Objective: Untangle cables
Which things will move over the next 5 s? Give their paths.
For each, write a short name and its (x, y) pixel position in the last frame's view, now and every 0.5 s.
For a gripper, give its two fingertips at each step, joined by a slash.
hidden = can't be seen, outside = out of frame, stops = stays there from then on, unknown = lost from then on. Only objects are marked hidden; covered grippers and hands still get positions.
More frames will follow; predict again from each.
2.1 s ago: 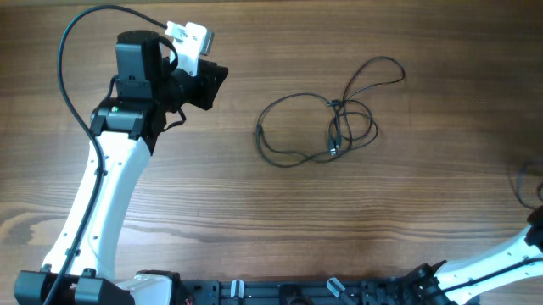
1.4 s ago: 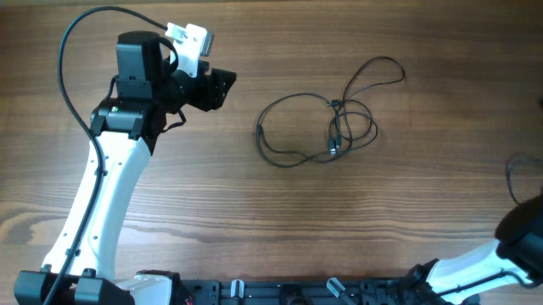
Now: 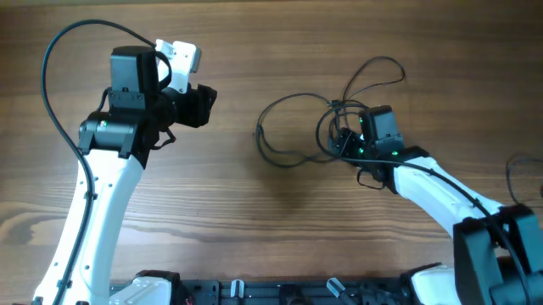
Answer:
thick black cable: (304, 132) (303, 132) (310, 137) (346, 156) (330, 154) (314, 152) (314, 152) (314, 152) (314, 152) (313, 150) (333, 146)
long thin black cable: (344, 115) (343, 116) (348, 122) (374, 143) (359, 138) (344, 134) (344, 134) (344, 134) (344, 134) (345, 132) (377, 147)
robot's left gripper: (190, 88)/(215, 94) (190, 88)/(215, 94) (190, 89)/(215, 96) (191, 91)/(218, 98) (194, 92)/(221, 99) (195, 95)/(221, 101) (195, 94)/(221, 101) (195, 94)/(221, 101) (195, 94)/(221, 101) (194, 94)/(222, 101) (201, 95)/(231, 104)
robot's right gripper: (335, 143)/(361, 154) (345, 139)/(353, 143) (327, 102)/(328, 102) (406, 112)/(406, 112) (307, 118)/(307, 118) (281, 134)/(308, 125) (335, 130)/(376, 131) (348, 122)/(385, 133) (368, 130)/(399, 143) (359, 129)/(359, 129) (413, 85)/(413, 85)

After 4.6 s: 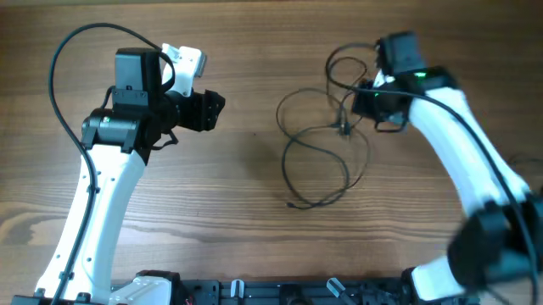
thick black cable: (313, 150) (330, 147) (327, 151) (348, 151) (348, 151) (348, 151) (348, 151) (348, 151) (348, 151) (320, 134) (251, 102)
long thin black cable: (345, 132) (371, 149) (359, 159) (395, 173) (395, 173) (395, 173) (395, 173) (395, 173) (395, 173) (379, 154) (342, 120)
robot's left gripper: (195, 94)/(224, 102) (205, 96)/(234, 105) (207, 96)/(236, 106) (209, 98)/(239, 108) (286, 113)/(310, 132) (331, 120)/(353, 143) (340, 103)/(365, 120) (341, 100)/(365, 118) (346, 107)/(363, 125) (347, 115)/(348, 115) (180, 47)/(180, 47)
robot's right gripper: (363, 107)/(363, 107) (402, 84)/(402, 84) (426, 92)/(426, 92) (420, 115)/(420, 116) (433, 120)/(433, 120) (430, 105)/(430, 105) (421, 106)/(421, 106) (421, 106)/(421, 106) (420, 105)/(420, 106) (420, 108)/(420, 108) (422, 102)/(422, 102)

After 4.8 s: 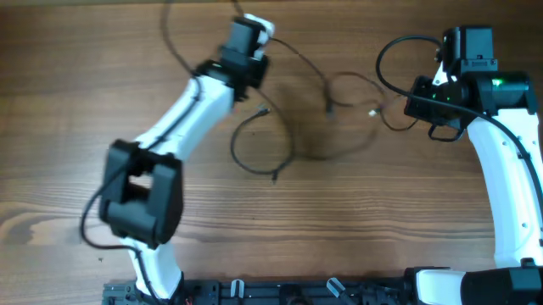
thick black cable: (277, 107) (212, 95) (193, 100) (182, 103) stops
long thin black cable: (352, 124) (327, 115) (308, 142) (297, 160) (297, 163) (297, 163) (297, 163) (297, 163) (296, 160) (296, 142) (342, 117)
robot's left gripper: (248, 59)/(248, 59) (145, 54)/(145, 54) (92, 53)/(93, 52) (195, 44)/(203, 45) (173, 44)/(208, 48) (143, 54)/(177, 53) (147, 58)/(180, 57) (149, 59)/(182, 58) (154, 58)/(186, 57) (153, 57)/(186, 56) (160, 64)/(192, 63)
robot's right gripper: (419, 106)/(420, 106) (490, 119)/(490, 119) (483, 108)/(484, 108) (356, 123)/(356, 122) (295, 140)/(307, 129) (278, 160)/(291, 140) (268, 153)/(278, 131) (268, 159)/(278, 135) (277, 152)/(282, 137) (287, 138)/(288, 138) (317, 78)/(317, 77)

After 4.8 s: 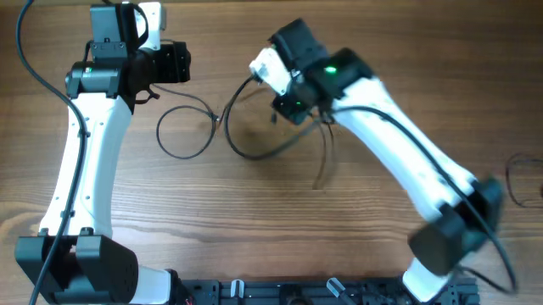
thick black cable: (180, 102) (180, 102) (180, 102) (180, 102) (180, 102) (180, 102) (180, 102) (180, 102) (180, 102) (180, 102) (191, 104)
long thin black cable: (297, 127) (408, 102) (465, 90) (484, 86) (515, 108) stops
robot's left gripper: (157, 57)/(190, 57) (166, 67)/(198, 66) (226, 61)/(257, 69) (276, 78)/(305, 93) (275, 81)/(304, 97) (261, 74)/(299, 97) (119, 62)/(166, 59) (134, 97)/(166, 88) (195, 107)/(218, 105) (209, 107)/(226, 106) (212, 108)/(230, 108)
robot's right gripper: (285, 99)/(286, 99) (429, 48)/(430, 47) (503, 14)/(506, 15) outside outside (523, 53)/outside (337, 56)/(378, 49) (265, 85)/(298, 62) (305, 79)/(341, 63) (310, 79)/(346, 64) (309, 77)/(346, 62)

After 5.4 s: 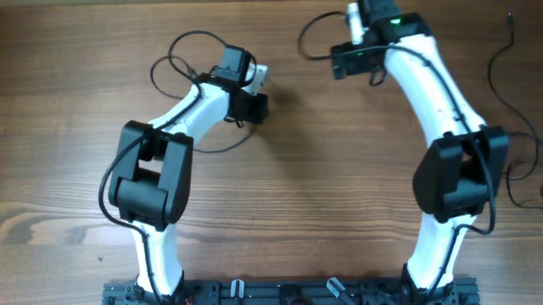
thick black cable: (204, 106) (250, 121) (253, 125) (253, 125) (253, 125) (253, 125) (253, 125) (253, 126) (370, 123) (487, 119) (494, 63)
robot's left gripper: (258, 112)/(269, 114) (318, 127)/(333, 135) (220, 87)/(249, 87) (164, 93)/(191, 85) (186, 90)/(212, 84) (187, 78)/(216, 78) (181, 74)/(214, 75) (181, 79)/(214, 80) (200, 96)/(233, 98) (228, 98)/(260, 106) (247, 105)/(280, 114)
robot's right gripper: (342, 66)/(382, 59) (401, 62)/(443, 66) (362, 75)/(400, 74) (298, 118)/(329, 101) (300, 126)/(327, 102) (293, 123)/(320, 100) (296, 126)/(318, 106) (310, 120)/(310, 120) (372, 69)/(373, 69) outside outside

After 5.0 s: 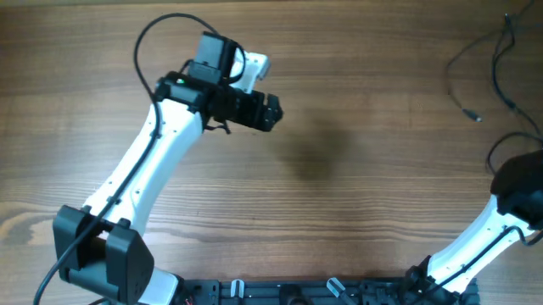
thick black cable: (494, 63) (502, 68) (504, 74) stops
robot's left gripper: (247, 105)/(280, 114) (281, 106)/(314, 122) (281, 105)/(314, 122) (286, 108)/(319, 125) (282, 90)/(318, 109) (200, 73)/(237, 76) (172, 139)/(207, 133) (181, 137)/(217, 135) (179, 140)/(216, 137) (181, 147)/(219, 147) (172, 147)/(214, 145)
robot's right gripper: outside outside outside outside outside (462, 63)/(508, 79) (358, 124)/(403, 127) (371, 122)/(414, 128) (382, 147)/(422, 155) (373, 147)/(413, 148) (372, 142)/(413, 141)

